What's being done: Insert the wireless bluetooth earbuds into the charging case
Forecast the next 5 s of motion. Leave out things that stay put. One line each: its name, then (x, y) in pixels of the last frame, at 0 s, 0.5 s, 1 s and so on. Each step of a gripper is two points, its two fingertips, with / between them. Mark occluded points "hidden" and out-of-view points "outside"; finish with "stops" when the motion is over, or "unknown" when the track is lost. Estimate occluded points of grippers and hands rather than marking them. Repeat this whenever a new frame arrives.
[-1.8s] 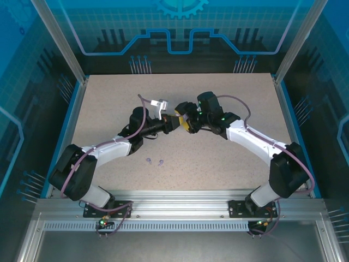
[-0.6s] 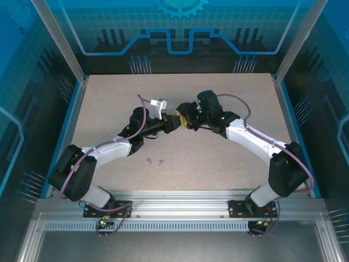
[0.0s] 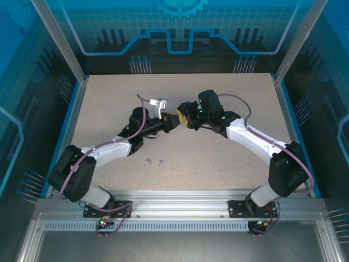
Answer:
robot's left gripper: (180, 116)/(182, 117) (181, 116)/(183, 116) (181, 117)/(183, 117) (178, 120)/(180, 121) (180, 123)/(181, 123) stops
robot's right gripper: (178, 110)/(182, 118) (178, 109)/(183, 119) (195, 98)/(203, 115) (200, 116)/(216, 122) (187, 128)/(202, 127) (185, 125)/(200, 125) (192, 124)/(207, 125) (193, 126)/(207, 126) (187, 126)/(198, 126) (189, 125)/(198, 126) (187, 125)/(194, 125)

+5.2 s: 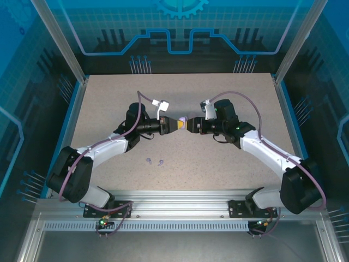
purple charging case: (183, 122) (183, 121) (183, 121) (185, 118) (188, 114) (190, 110) (192, 117) (189, 120) (186, 124) stops
robot's left gripper: (181, 123)/(182, 124) (181, 122)/(182, 123) (181, 122)/(182, 122) (178, 119)/(184, 121) (167, 110)/(178, 113) (158, 96)/(172, 100) (167, 105)/(176, 112) (178, 122)/(183, 126) (181, 122)/(184, 125) (180, 123)/(183, 125) (183, 123)/(185, 125)
robot's right gripper: (186, 125)/(193, 125) (186, 124)/(191, 124) (186, 123)/(186, 123) (188, 121)/(188, 121) (192, 115)/(193, 115) (195, 108)/(196, 108) (198, 115)/(198, 115) (190, 121)/(191, 121) stops

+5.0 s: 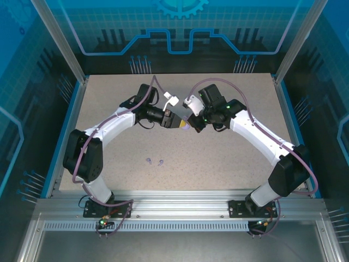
purple charging case: (186, 123) (186, 123) (185, 123) (185, 123) (185, 123) (185, 122) (179, 120) (168, 112) (154, 101) (146, 97) (143, 96)
robot's left gripper: (183, 123)/(185, 125) (184, 125)/(186, 126) (184, 126)/(186, 127) (185, 128)/(186, 129) (185, 126)/(187, 128) (185, 127)/(186, 127) (180, 127)/(181, 127) (170, 116)/(171, 117) (155, 104)/(158, 105) (148, 100)/(151, 101) (145, 99)/(148, 100)
robot's right gripper: (190, 121)/(190, 121) (190, 121)/(190, 121) (189, 121)/(190, 121) (189, 121)/(190, 121) (189, 121)/(190, 120) (190, 120)/(190, 120) (195, 113)/(205, 108) (193, 126)/(205, 125) (173, 155)/(186, 154) (160, 156)/(173, 156) (161, 159)/(170, 159)

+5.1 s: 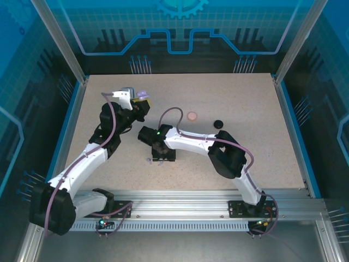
purple charging case: (142, 96) (140, 95) (140, 95) (140, 95) (142, 96) (146, 98) (148, 100) (150, 100) (150, 101) (152, 101) (155, 105)
purple earbud: (161, 163) (161, 163) (161, 163) (168, 162) (180, 160) (194, 158) (195, 158) (195, 158) (195, 158) (195, 158) hidden
robot's left gripper: (145, 99)/(148, 99) (143, 98)/(146, 99) (143, 99)/(146, 99) (143, 99)/(146, 99) (145, 100)/(148, 100) (149, 102)/(151, 102) (152, 103)/(154, 104) (153, 104)/(155, 104) (153, 105)/(156, 105) stops
robot's right gripper: (160, 159)/(169, 159) (159, 160)/(167, 160) (160, 161)/(165, 161) (166, 161)/(170, 161) (186, 156)/(189, 155) (192, 156)/(195, 155) (189, 156)/(197, 153) (192, 155)/(200, 157) stops

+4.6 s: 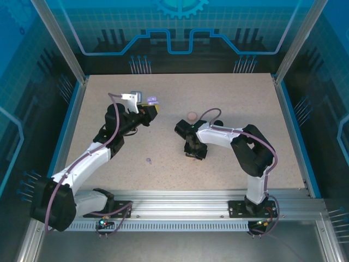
purple charging case: (152, 102) (155, 105) (159, 109) (168, 112) (178, 109) (180, 104) (180, 103) (181, 103) stops
purple earbud: (195, 158) hidden hidden hidden hidden (184, 99) (184, 99) (183, 100) (183, 101) stops
robot's left gripper: (155, 105)/(157, 106) (156, 106)/(158, 107) (161, 112)/(163, 113) (170, 115)/(172, 117) (180, 111)/(182, 115) (181, 105)/(184, 108) (183, 103)/(185, 106) stops
robot's right gripper: (193, 156)/(198, 158) (194, 156)/(197, 157) (197, 143)/(200, 144) (199, 108)/(202, 108) (194, 97)/(197, 96) (187, 97)/(190, 96) (185, 97)/(188, 95) (185, 98)/(187, 97) (186, 100)/(188, 98) (187, 102)/(188, 101) (184, 103)/(193, 99)

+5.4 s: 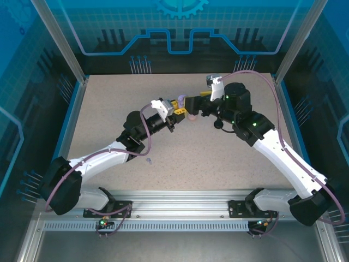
purple charging case: (183, 102) (183, 101) (183, 101) (183, 101) (183, 101) (180, 100) (162, 88) (144, 80) (128, 74) stops
purple earbud: (182, 103) (182, 102) (182, 102) (182, 102) (182, 102) (179, 101) (161, 90) (143, 81) (127, 75) stops
robot's left gripper: (184, 103)/(187, 107) (184, 103)/(187, 106) (184, 103)/(187, 106) (184, 103)/(187, 106) (184, 103)/(187, 106) (182, 103)/(185, 106) (165, 91)/(168, 93) (147, 81)/(151, 82) (130, 76)/(133, 77) stops
robot's right gripper: (186, 98)/(200, 94) (193, 95)/(203, 94) (188, 106)/(189, 106) (186, 108)/(186, 108) (191, 103)/(191, 103) (197, 103)/(197, 103) (185, 134)/(195, 135) (157, 154)/(168, 150) (149, 160)/(158, 154) (146, 161)/(154, 156) (146, 162)/(152, 157)

